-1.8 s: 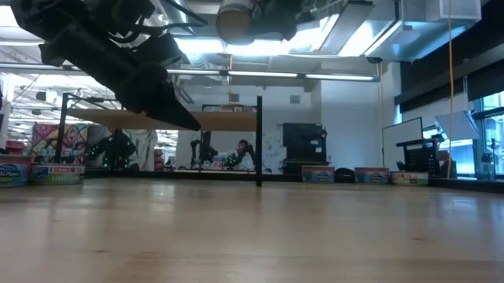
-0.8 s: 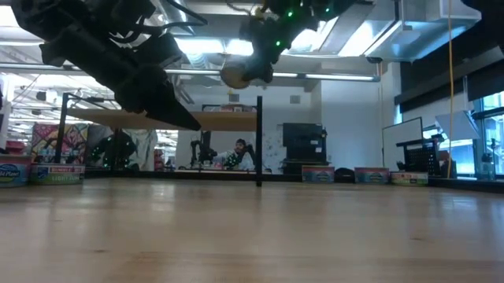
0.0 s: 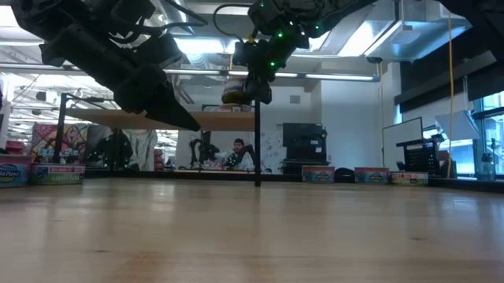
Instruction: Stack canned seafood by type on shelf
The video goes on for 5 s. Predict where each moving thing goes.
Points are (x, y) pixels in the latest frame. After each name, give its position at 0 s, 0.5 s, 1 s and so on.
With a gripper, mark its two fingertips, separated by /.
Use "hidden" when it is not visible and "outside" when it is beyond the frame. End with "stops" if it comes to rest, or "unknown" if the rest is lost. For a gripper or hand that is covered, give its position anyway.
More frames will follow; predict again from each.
green Bumble Bee tuna can: (58, 175) (58, 175) (58, 175) (58, 175) (58, 175) (58, 175) (58, 175) (58, 175) (58, 175) (81, 175) (109, 176)
robot's left gripper: (197, 127)/(198, 128) (196, 129)/(196, 130) (193, 132)/(194, 133) (194, 132)/(194, 132) (194, 132)/(194, 132) (194, 131)/(195, 132) (194, 131)/(194, 132) (154, 123)/(159, 123) (85, 134)/(91, 141) (61, 153)/(62, 161) (73, 162)/(73, 166)
robot's right gripper: (244, 100)/(245, 88) (241, 102)/(243, 86) (239, 98)/(241, 84) (233, 92)/(237, 80) (229, 87)/(234, 76) (233, 69)/(237, 58) (294, 72)/(287, 70) (301, 133)/(296, 122) (300, 143)/(296, 131) stops

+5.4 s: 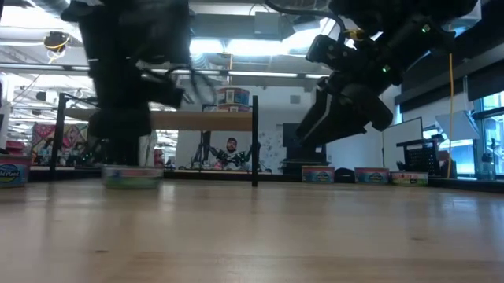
green Bumble Bee tuna can: (132, 177) (206, 181) (234, 183) (234, 183) (233, 183) (229, 181) (227, 180) (227, 179) (226, 174) (226, 165) (259, 162)
robot's left gripper: (134, 172)/(134, 172) (210, 173)/(210, 173) (224, 122)/(224, 122) (217, 139)/(217, 139) (213, 169)/(213, 169) (201, 175)/(201, 175) (201, 176)/(201, 176) (201, 176)/(201, 176) (201, 175)/(201, 175) (205, 166)/(205, 166) (210, 136)/(210, 134)
robot's right gripper: (302, 145)/(297, 133) (302, 145)/(297, 133) (301, 144)/(296, 132) (281, 119)/(279, 114) (278, 118)/(276, 113) (273, 173)/(260, 148) (260, 187)/(243, 152) (257, 204)/(236, 171) (246, 201)/(231, 173) (239, 184)/(234, 169) (268, 169)/(262, 156)

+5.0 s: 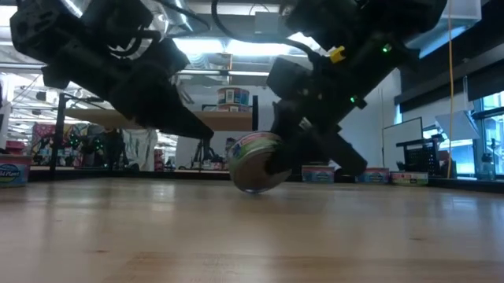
green Bumble Bee tuna can: (259, 162) (258, 141) (255, 130) (243, 111) (236, 102) (237, 105) (238, 107) (231, 96) (230, 94) (207, 78) (191, 53)
robot's left gripper: (210, 136)/(210, 134) (222, 121)/(219, 121) (238, 115)/(235, 120) (237, 114)/(233, 119) (241, 106)/(239, 108) (240, 108)/(239, 109) (236, 85)/(232, 87) (234, 95)/(232, 97) (234, 93)/(233, 95) (207, 73)/(207, 74) (195, 55)/(195, 55)
robot's right gripper: (268, 169)/(262, 156) (269, 146)/(266, 138) (262, 140)/(259, 132) (246, 114)/(246, 109) (241, 106)/(242, 102) (242, 109)/(243, 104) (245, 114)/(246, 109) (233, 96)/(234, 94) (234, 99)/(235, 95) (289, 92)/(281, 87) (312, 100)/(301, 96)

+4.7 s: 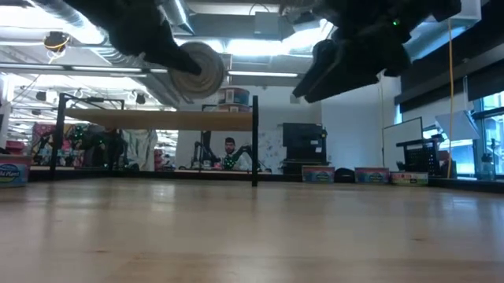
green Bumble Bee tuna can: (196, 70) (184, 54) (167, 54) (154, 75) (144, 99) (138, 105) (133, 107) (133, 108) (133, 108) (135, 108) (133, 112)
robot's left gripper: (199, 71)/(199, 72) (188, 36)/(189, 36) (167, 53)/(171, 57) (152, 74)/(157, 79) (144, 100)/(149, 106) (131, 104)/(137, 110) (128, 108)/(135, 114) (127, 113)/(135, 119) (125, 111)/(136, 120) (128, 105)/(138, 114) (135, 105)/(145, 113)
robot's right gripper: (306, 100)/(295, 95) (311, 99)/(300, 96) (311, 99)/(300, 95) (308, 96)/(297, 92) (305, 98)/(296, 94) (302, 120)/(292, 112) stops

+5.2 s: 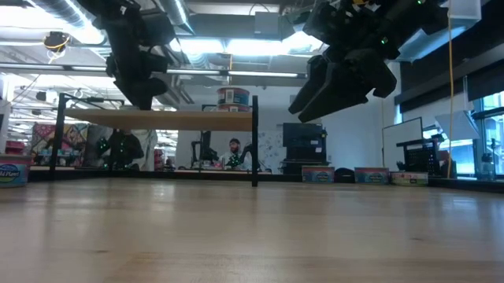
green Bumble Bee tuna can: hidden hidden hidden hidden hidden hidden hidden (101, 184) (107, 184) stops
robot's left gripper: (137, 106)/(147, 113) (132, 106)/(143, 113) (150, 91)/(160, 96) (158, 67)/(157, 52) (67, 71)/(51, 44) outside outside (138, 160)/(116, 163) (199, 159)/(189, 164) (191, 120)/(183, 115) (116, 151)/(103, 150)
robot's right gripper: (300, 118)/(290, 110) (300, 118)/(290, 110) (299, 118)/(290, 110) (295, 112)/(286, 106) (293, 109)/(285, 104) (291, 108)/(288, 109) (287, 109)/(285, 108) (290, 113)/(288, 111) (292, 114)/(289, 113) (287, 108)/(284, 108) (261, 96)/(257, 103)

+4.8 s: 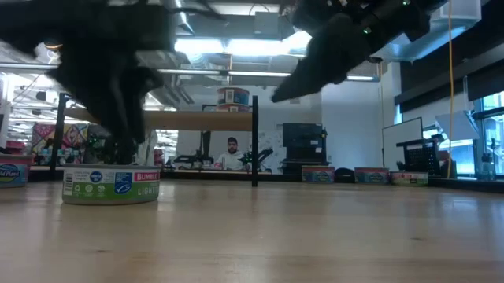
green Bumble Bee tuna can: (111, 185) (111, 185) (117, 183) (124, 181) (129, 178) (129, 177) (130, 177) (130, 175) (129, 171) (129, 166) (160, 161)
robot's left gripper: (141, 141)/(125, 138) (112, 142)/(107, 141) (105, 172)/(105, 172) (111, 175)/(111, 175) (113, 173)/(113, 173) (114, 172)/(114, 172) (115, 172)/(115, 171) (116, 172)/(116, 172) (119, 168)/(119, 168) (125, 158)/(124, 153) (145, 122)/(135, 116)
robot's right gripper: (274, 94)/(271, 99) (241, 97)/(238, 106) (218, 118)/(213, 117) (186, 168)/(175, 135) (172, 179)/(159, 140) (176, 186)/(161, 149) (164, 206)/(146, 169) (157, 197)/(144, 169) (149, 187)/(143, 168) (146, 178)/(143, 161) (178, 155)/(176, 144)

